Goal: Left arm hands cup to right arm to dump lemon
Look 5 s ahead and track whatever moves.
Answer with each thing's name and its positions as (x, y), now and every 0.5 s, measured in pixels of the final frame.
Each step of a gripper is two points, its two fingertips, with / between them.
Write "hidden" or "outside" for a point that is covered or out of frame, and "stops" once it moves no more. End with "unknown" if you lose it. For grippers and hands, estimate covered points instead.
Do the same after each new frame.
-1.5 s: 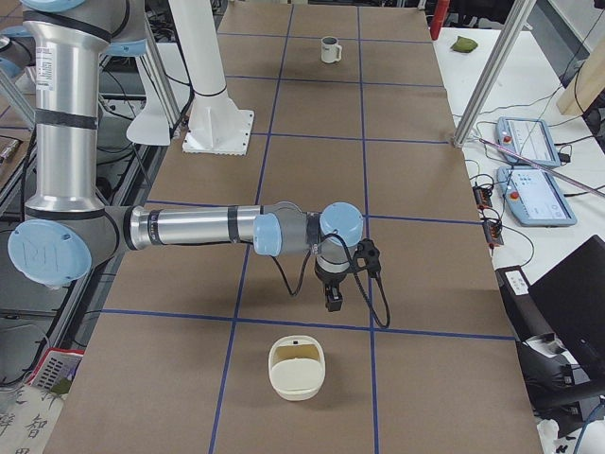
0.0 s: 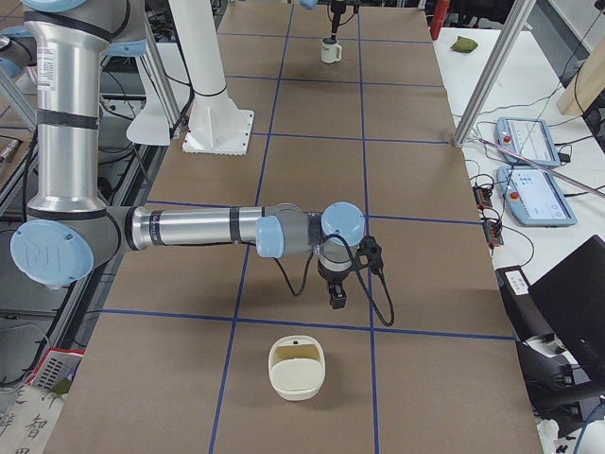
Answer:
white mug: (330, 50) (330, 50) (330, 50) (330, 50) (330, 51) (329, 52) (336, 49) (344, 46) (347, 53) (346, 67) (349, 76)
robot's left gripper: (334, 36)/(332, 43) (334, 39)/(331, 46) (335, 44)/(329, 51) (335, 45)/(328, 51) (334, 47)/(329, 51) (335, 48)/(333, 50) (338, 41)/(338, 42) (345, 39)/(344, 39) (349, 47)/(349, 47) (344, 61)/(344, 62) (345, 71)/(345, 71)
robot's right gripper: (326, 271)/(334, 302) (326, 271)/(334, 302) (328, 270)/(336, 301) (328, 270)/(337, 301) (327, 270)/(336, 300) (328, 269)/(336, 300) (328, 269)/(337, 299) (331, 266)/(343, 295) (340, 245)/(356, 271) (351, 205)/(367, 228) (361, 168)/(374, 188)

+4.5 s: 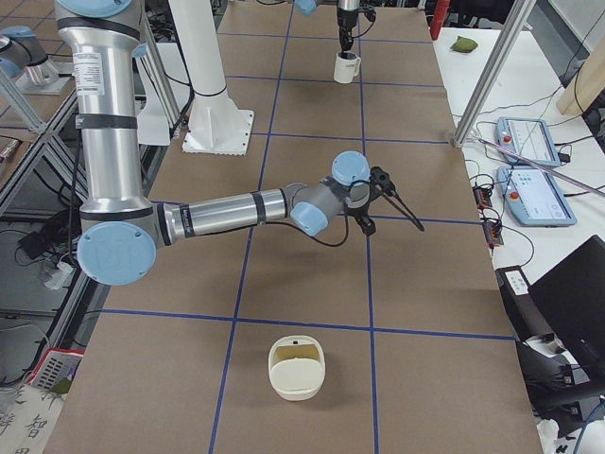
white mug: (346, 68) (349, 76) (351, 85) (354, 92) (354, 98) (352, 102) (348, 104) (344, 106) (341, 107) (339, 108) (334, 108)
robot's left gripper: (344, 62)/(344, 62) (346, 72)/(346, 72) (350, 79)/(351, 79) (350, 85)/(351, 85) (352, 88)/(353, 89) (348, 93)/(349, 93) (344, 95)/(345, 95) (340, 97)/(341, 97) (338, 97)/(339, 98) (335, 99)/(335, 99) (331, 98)/(331, 99)
robot's right gripper: (352, 202)/(368, 224) (361, 165)/(374, 184) (347, 136)/(359, 153) (331, 120)/(341, 135) (324, 112)/(334, 127) (326, 107)/(335, 122) stops

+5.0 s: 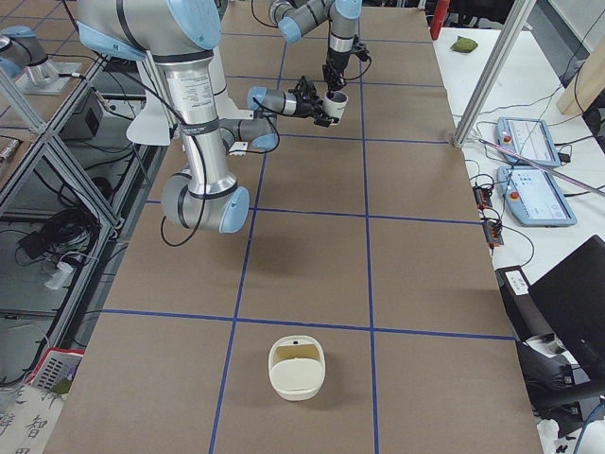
white mug: (335, 108) (333, 107) (331, 107) (335, 116) (339, 124) (342, 134) (343, 163) (345, 192) (336, 223) (321, 255) (305, 287)
yellow lemon: hidden hidden hidden hidden hidden hidden hidden (345, 209) (336, 228) (321, 261) (305, 293)
robot's left gripper: (331, 98)/(332, 99) (327, 99)/(328, 99) (326, 99)/(327, 99) (324, 92)/(328, 97) (328, 67)/(340, 76) (332, 66)/(344, 74) (332, 68)/(344, 77) stops
robot's right gripper: (331, 106)/(338, 121) (331, 107)/(338, 122) (330, 107)/(337, 121) (330, 107)/(337, 121) (333, 108)/(340, 122) (344, 140)/(350, 154) (349, 173)/(354, 190) (347, 197)/(352, 217) (344, 220)/(348, 243) (326, 249)/(330, 276) (309, 274)/(310, 303)

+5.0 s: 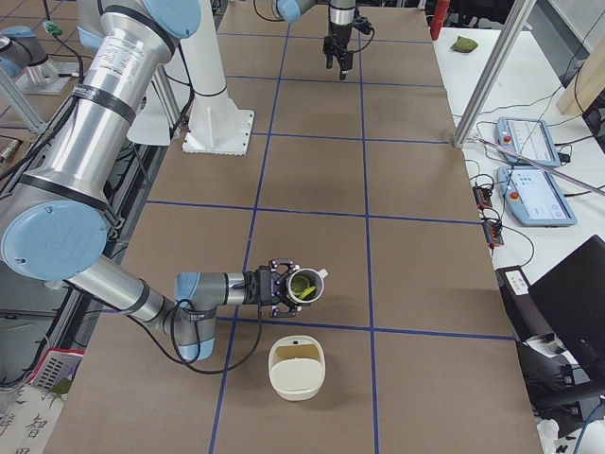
white mug: (306, 285) (290, 306) (287, 314) (290, 319) (295, 324) (298, 322) (298, 322) (298, 322) (297, 323) (301, 319) (309, 307)
yellow lemon: (306, 291) (290, 310) (285, 316) hidden hidden hidden hidden hidden hidden hidden hidden
robot's left gripper: (331, 71)/(343, 80) (330, 71)/(343, 81) (331, 72)/(343, 81) (332, 71)/(344, 81) (333, 71)/(345, 81) (334, 70)/(346, 80) (335, 69)/(348, 79) (337, 67)/(349, 77) (339, 63)/(352, 72) (341, 59)/(355, 68) (341, 58)/(355, 67)
robot's right gripper: (310, 273)/(311, 302) (297, 288)/(295, 318) (294, 293)/(289, 320) (296, 302)/(289, 325) (305, 308)/(297, 326) (312, 308)/(301, 321) (312, 315)/(302, 319) (313, 316)/(303, 314) (311, 317)/(302, 310) (310, 321)/(302, 310) (313, 315)/(305, 303)

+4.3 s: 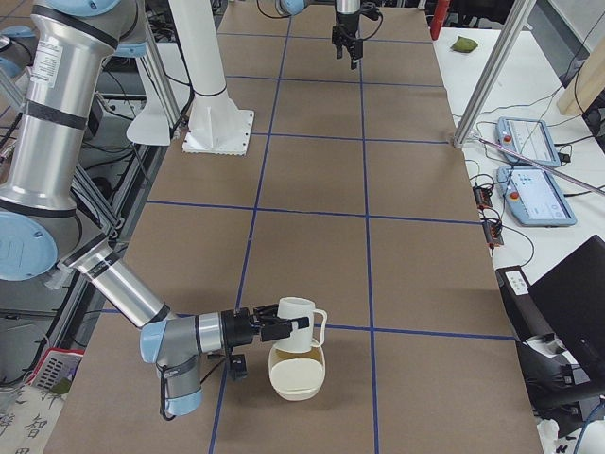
white mug: (297, 324) (305, 313) (314, 301) (350, 275) (394, 246) (424, 212) (438, 177) (426, 152) (404, 140) (380, 130) (365, 121)
robot's left gripper: (341, 61)/(354, 69) (341, 59)/(355, 68) (341, 58)/(355, 67) (341, 58)/(354, 67) (341, 59)/(354, 68) (341, 60)/(354, 69) (344, 60)/(358, 69) (349, 65)/(363, 74) (355, 65)/(369, 72) (363, 71)/(377, 80) (363, 76)/(377, 85)
robot's right gripper: (311, 321)/(302, 310) (310, 322)/(302, 309) (325, 299)/(315, 291) (358, 266)/(346, 270) (402, 232)/(388, 248) (441, 188)/(430, 214) (437, 165)/(434, 191) (423, 148)/(424, 170) (397, 141)/(402, 159) (376, 132)/(381, 148) (362, 122)/(366, 136)

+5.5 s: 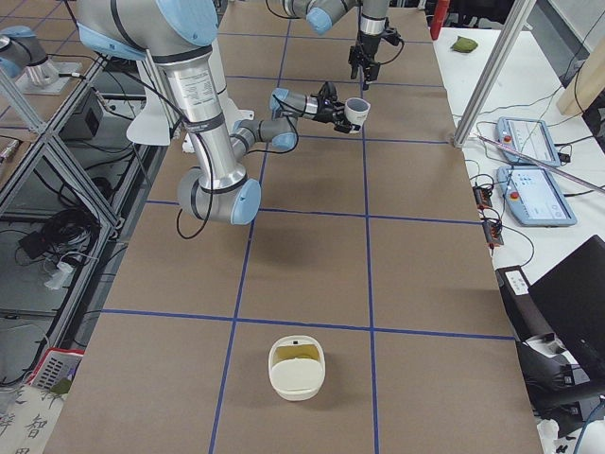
white mug: (355, 113) (354, 111) (353, 109) (352, 107) (352, 107) (352, 106) (352, 105) (352, 104) (352, 102) (356, 93) (362, 82)
robot's left gripper: (355, 80)/(366, 90) (348, 87)/(357, 97) (346, 90)/(355, 98) (346, 90)/(354, 98) (347, 92)/(352, 98) (347, 93)/(352, 98) (348, 94)/(349, 95) (347, 93)/(348, 93) (347, 92)/(348, 92) (351, 83)/(352, 83) (359, 63)/(359, 63)

